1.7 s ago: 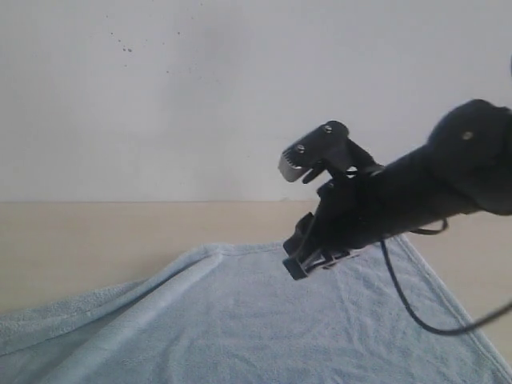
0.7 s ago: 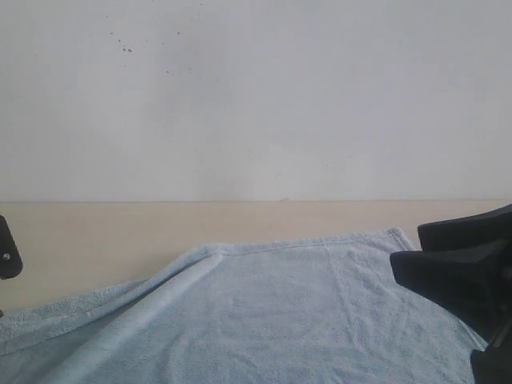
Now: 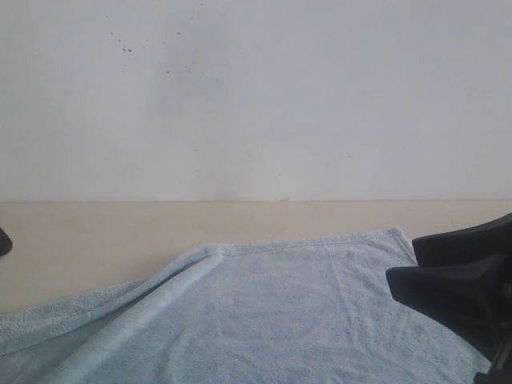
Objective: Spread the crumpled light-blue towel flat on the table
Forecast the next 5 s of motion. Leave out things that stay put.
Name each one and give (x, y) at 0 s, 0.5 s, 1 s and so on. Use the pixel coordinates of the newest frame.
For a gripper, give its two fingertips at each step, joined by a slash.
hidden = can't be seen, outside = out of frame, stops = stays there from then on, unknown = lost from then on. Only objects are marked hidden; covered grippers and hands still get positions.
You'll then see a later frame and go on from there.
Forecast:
light-blue towel: (272, 319) (272, 319) (272, 319) (272, 319) (261, 317) (245, 316) (238, 316) (238, 316) (238, 316) (244, 316) (255, 317)
left gripper: outside outside outside (4, 348)/(0, 334) outside outside (12, 278)/(5, 261) outside outside outside outside
right gripper: (388, 281)/(414, 249) (385, 294)/(410, 261) (385, 297)/(410, 264) (385, 297)/(410, 264) (385, 297)/(410, 264) (382, 304)/(406, 270) (376, 320)/(400, 284) (385, 338)/(402, 293) (412, 364)/(414, 301) (421, 373)/(440, 347) (450, 371)/(463, 365)

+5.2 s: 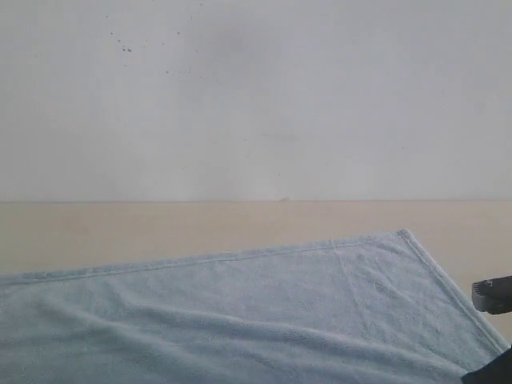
right gripper: (462, 378)/(475, 376) (399, 289)/(406, 285) (361, 238)/(365, 232) (372, 236)/(376, 231) (425, 208)/(429, 202) (461, 210)/(469, 198) outside outside outside outside outside

